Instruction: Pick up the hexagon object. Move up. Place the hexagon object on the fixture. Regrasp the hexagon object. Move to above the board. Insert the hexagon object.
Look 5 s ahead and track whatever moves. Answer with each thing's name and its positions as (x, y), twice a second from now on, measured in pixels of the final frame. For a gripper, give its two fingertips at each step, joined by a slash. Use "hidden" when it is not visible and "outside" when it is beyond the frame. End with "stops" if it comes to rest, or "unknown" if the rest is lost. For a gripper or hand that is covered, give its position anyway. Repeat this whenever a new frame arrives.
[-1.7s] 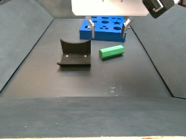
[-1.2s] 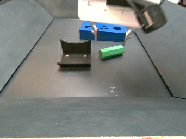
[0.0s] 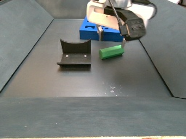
green hexagonal peg: (112, 52) (112, 52) (112, 52) (111, 52) (109, 52) (109, 51) (109, 49) (109, 45) (109, 40) (109, 36) (110, 31)
gripper: (102, 40)/(120, 46) (106, 43)/(124, 49) (107, 42)/(124, 49) (103, 47)/(118, 55) (106, 50)/(112, 54) (106, 49)/(112, 53) (106, 49)/(112, 53) (106, 43)/(113, 47) (105, 39)/(113, 43) (105, 34)/(113, 38) (106, 30)/(113, 33)

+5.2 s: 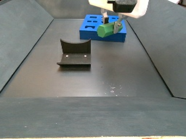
green hexagonal peg: (110, 29) (111, 25) (112, 18) (107, 9) (99, 2) (91, 0) (86, 4) (76, 14) (74, 26) (75, 43) (75, 49)
gripper: (106, 28)/(114, 32) (107, 23)/(115, 27) (107, 18)/(116, 21) (103, 8)/(113, 11) (94, 0)/(105, 2) outside (81, 1)/(92, 2) (69, 17)/(81, 18) (69, 28)/(80, 28) (70, 46)/(80, 46) (69, 51)/(79, 51)

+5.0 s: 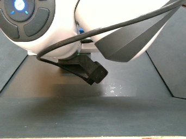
gripper: (69, 51)/(79, 51) (62, 47)/(84, 47) (59, 33)/(83, 33) (58, 13)/(83, 13) (61, 4)/(85, 3) (61, 6)/(85, 4) (61, 6)/(86, 4) (62, 5)/(88, 4) (65, 4)/(91, 3) (68, 4)/(94, 2) (68, 4)/(94, 2)

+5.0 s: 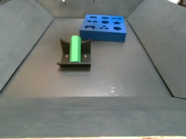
green hexagonal peg: (75, 49) (75, 49) (75, 49) (75, 49) (75, 49) (75, 49) (75, 49) (75, 49) (75, 49) (79, 46) (81, 31)
gripper: (68, 4)/(94, 2) (67, 3)/(93, 2) (67, 3)/(93, 2) (66, 3)/(93, 2) (66, 3)/(93, 2) (67, 12)/(93, 11) (69, 29)/(93, 27) (70, 41)/(92, 39) (70, 48)/(91, 46) (75, 42)/(85, 41) (76, 28)/(86, 27)

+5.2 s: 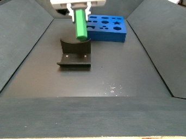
gripper: (77, 21)/(86, 20) (78, 6)/(88, 5) outside outside outside outside outside outside stops

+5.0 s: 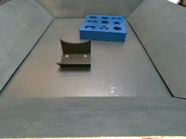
green hexagonal peg: hidden hidden hidden hidden hidden hidden hidden hidden (108, 4) (114, 11) (117, 16)
gripper: outside outside outside outside outside outside outside outside outside (110, 9)/(117, 9) (113, 14)/(120, 15)

